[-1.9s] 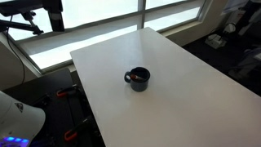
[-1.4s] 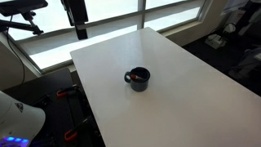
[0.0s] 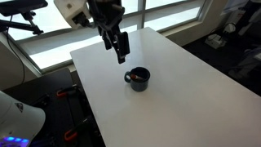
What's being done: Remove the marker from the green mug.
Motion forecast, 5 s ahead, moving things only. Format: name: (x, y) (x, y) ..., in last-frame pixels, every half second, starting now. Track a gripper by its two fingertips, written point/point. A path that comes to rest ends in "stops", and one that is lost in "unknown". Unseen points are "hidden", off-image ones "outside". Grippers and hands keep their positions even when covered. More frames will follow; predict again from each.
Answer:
marker with red cap: (138, 78) (138, 78) (138, 78) (138, 78) (138, 78) (138, 78) (137, 79) (135, 78) (134, 77) (133, 76) (132, 77)
dark green mug: (139, 79) (139, 79) (139, 79) (139, 79) (139, 79) (139, 79) (138, 80) (136, 80) (135, 79) (134, 78) (133, 79)
gripper: (122, 61)/(110, 49) (132, 69)/(120, 58) (143, 71)/(131, 60) (148, 69)/(136, 59) (146, 74)/(137, 64) (145, 78)/(136, 68) (141, 83)/(134, 73) (139, 86)/(132, 75) (138, 85)/(132, 76) (137, 79)/(131, 70) (134, 78)/(129, 71)

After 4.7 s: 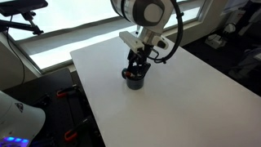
marker with red cap: (133, 76) (131, 78) (130, 79) (128, 81) (134, 78) (142, 66) (147, 51) (160, 49) (170, 70) (158, 93) (147, 104)
dark green mug: (134, 78) (132, 79) (131, 80) (129, 82) (136, 81) (144, 77) (145, 76) (145, 76) (145, 76) (145, 76) hidden
gripper: (136, 78)/(130, 70) (133, 77)/(129, 72) (130, 79)/(127, 75) (125, 82)/(123, 80) (130, 81)/(128, 79) (139, 67)/(137, 65) (141, 51)/(139, 49) (157, 47)/(154, 45) (168, 73)/(165, 70) (153, 96)/(151, 93) (142, 107)/(140, 104)

